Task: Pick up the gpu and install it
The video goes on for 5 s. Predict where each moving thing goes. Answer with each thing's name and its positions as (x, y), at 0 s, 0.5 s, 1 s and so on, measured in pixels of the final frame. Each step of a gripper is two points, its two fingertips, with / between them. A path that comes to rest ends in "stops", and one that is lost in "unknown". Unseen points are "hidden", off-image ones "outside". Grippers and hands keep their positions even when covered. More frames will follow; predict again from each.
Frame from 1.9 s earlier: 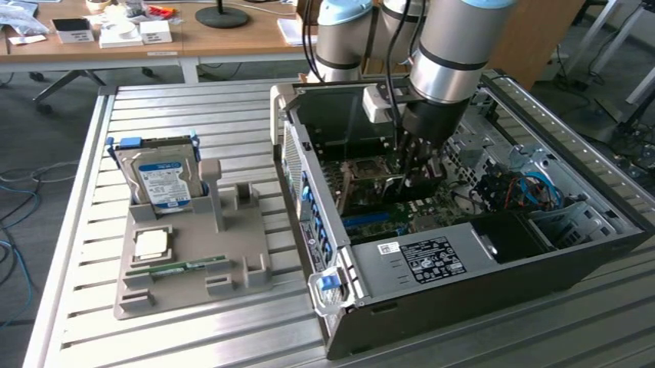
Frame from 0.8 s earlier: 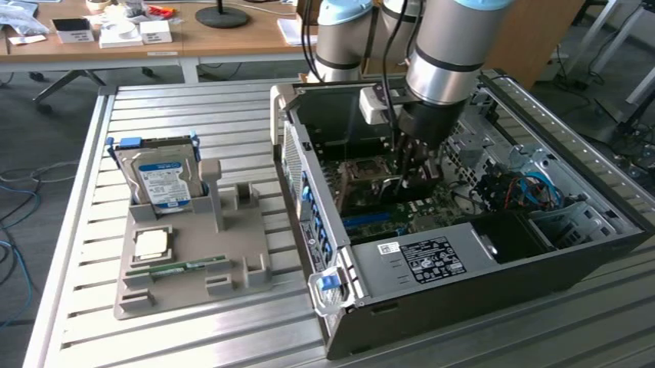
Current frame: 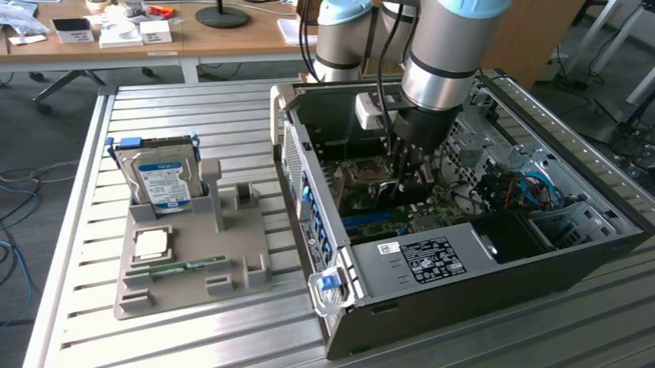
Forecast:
graphics card with black heatsink: (383, 194) (382, 196) (380, 197) (379, 199) (378, 200) (376, 201) (374, 202) (372, 203) stops
gripper: (395, 188)/(398, 196) (394, 189)/(397, 198) (394, 191)/(398, 199) (393, 193)/(396, 201) (391, 194)/(395, 202) (390, 195)/(393, 203) (388, 196)/(392, 204) (387, 196)/(390, 205) stops

